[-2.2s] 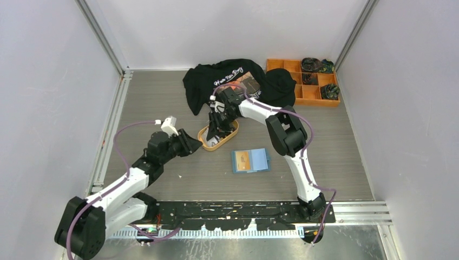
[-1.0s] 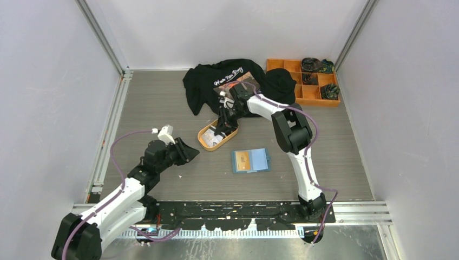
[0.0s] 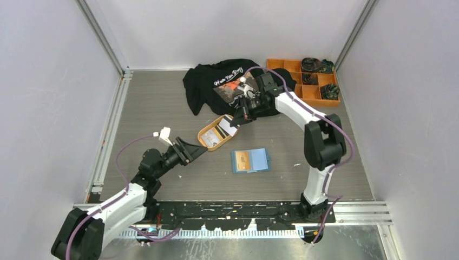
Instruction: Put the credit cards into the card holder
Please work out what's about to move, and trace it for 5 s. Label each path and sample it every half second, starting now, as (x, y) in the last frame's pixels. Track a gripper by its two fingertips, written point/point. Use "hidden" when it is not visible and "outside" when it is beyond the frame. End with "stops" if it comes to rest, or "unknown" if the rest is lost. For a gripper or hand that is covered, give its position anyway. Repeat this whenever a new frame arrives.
blue card holder: (250, 160) (250, 160) (250, 160) (250, 160) (250, 160) (250, 160) (251, 160) (252, 160) (251, 166) (244, 172) (243, 172)
white card with black stripe: (228, 126) (232, 132) (234, 140) (235, 145) (229, 154) (227, 165) (231, 173) (234, 169) (235, 169) (236, 174) (237, 173)
robot's left gripper: (202, 150)/(207, 148) (225, 152)/(228, 157) (235, 143)/(237, 146) (233, 142)/(234, 143) (226, 146)/(226, 146) (220, 163)/(221, 163) (229, 167)/(229, 167) (231, 164)/(231, 165) (231, 164)/(232, 164) (231, 171)/(232, 171) (232, 169)/(232, 169)
robot's right gripper: (231, 126)/(231, 126) (240, 136)/(240, 136) (238, 143)/(238, 142) (238, 146)/(238, 146) (242, 153)/(242, 145) (267, 171)/(265, 152) (267, 163)/(266, 145) (267, 158)/(262, 144) (266, 161)/(259, 151) (262, 164)/(254, 151) (263, 177)/(256, 162)

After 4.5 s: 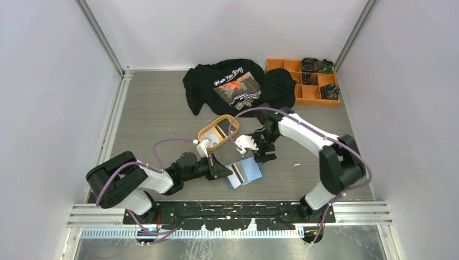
robot's right gripper: (262, 162)/(255, 148) (263, 177)/(256, 162) (268, 174)/(262, 161) (267, 175)/(261, 163) (265, 176)/(260, 166) (262, 176)/(258, 166) (259, 174)/(256, 165) (259, 174)/(255, 165) (258, 174)/(255, 165) (259, 174)/(255, 161) (250, 176)/(246, 167)

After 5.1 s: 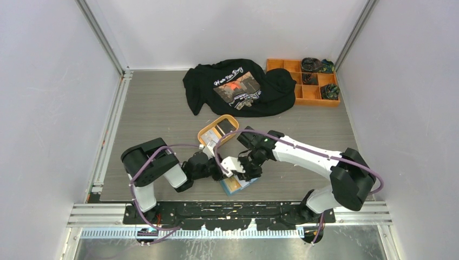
robot's left gripper: (237, 172)/(238, 172) (237, 172)/(238, 172) (237, 172)/(239, 171) (235, 173)/(237, 172) (228, 172)/(230, 172) (206, 165)/(215, 167) (212, 174)/(217, 174) (217, 179)/(221, 179) (220, 181)/(223, 181) (222, 181)/(225, 181) (225, 179)/(228, 179)
robot's right gripper: (246, 181)/(243, 175) (236, 185)/(235, 183) (236, 180)/(235, 178) (241, 178)/(240, 176) (244, 174)/(242, 162) (247, 165)/(252, 158) (246, 170)/(251, 167) (247, 172)/(252, 170) (246, 173)/(251, 171) (245, 171)/(248, 170) (245, 167)/(249, 167)

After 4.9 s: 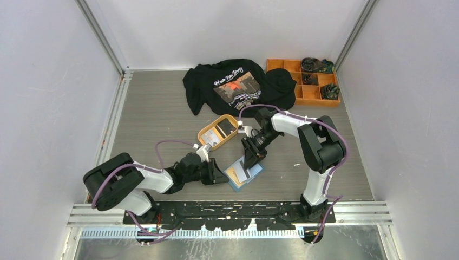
blue card holder: (243, 172) (244, 172) (244, 172) (245, 168) (247, 165) stops
white card with black stripe: (244, 170) (250, 167) (250, 167) (251, 164) (253, 161) (252, 162) (242, 168) stops
robot's left gripper: (225, 179)/(228, 179) (227, 179)/(229, 179) (227, 179)/(230, 179) (225, 175)/(229, 174) (223, 176)/(227, 175) (223, 176)/(227, 175) (222, 174)/(226, 173) (213, 166)/(223, 166) (202, 139)/(215, 138) (196, 142)/(206, 138) (196, 147)/(204, 142)
robot's right gripper: (245, 168)/(248, 168) (245, 164)/(249, 164) (248, 163)/(249, 163) (250, 160)/(251, 160) (250, 156)/(251, 156) (246, 160)/(249, 158) (240, 166)/(243, 163) (243, 157)/(248, 146) (230, 125)/(239, 112) (216, 124)/(222, 123) (213, 131)/(218, 130)

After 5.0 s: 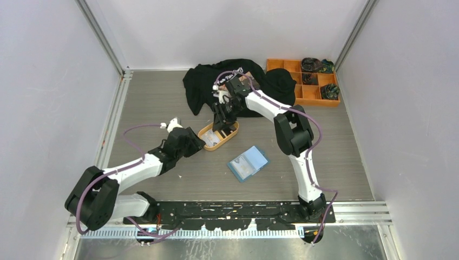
robot's left gripper: (197, 147)/(204, 142) (200, 145)/(205, 142) (203, 146)/(206, 144) stops
robot's right gripper: (213, 131)/(218, 130) (212, 135)/(217, 134) (210, 135)/(215, 134) (210, 135)/(214, 135) (208, 133)/(211, 133) (207, 133)/(211, 133) (203, 138)/(206, 139) (206, 139)/(210, 139) (212, 137)/(216, 136) (217, 135)/(222, 134) (222, 132)/(228, 130)

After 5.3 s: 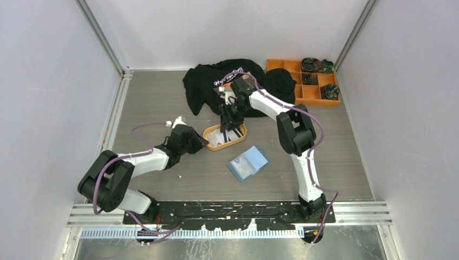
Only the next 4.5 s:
robot's right gripper: (221, 132)/(227, 131) (214, 134)/(219, 135) (214, 134)/(220, 134) (216, 134)/(223, 132) (214, 135)/(221, 135) (214, 131)/(219, 134) (217, 132)/(222, 134) (214, 134)/(220, 135) (213, 130)/(218, 133) (212, 129)/(216, 131)

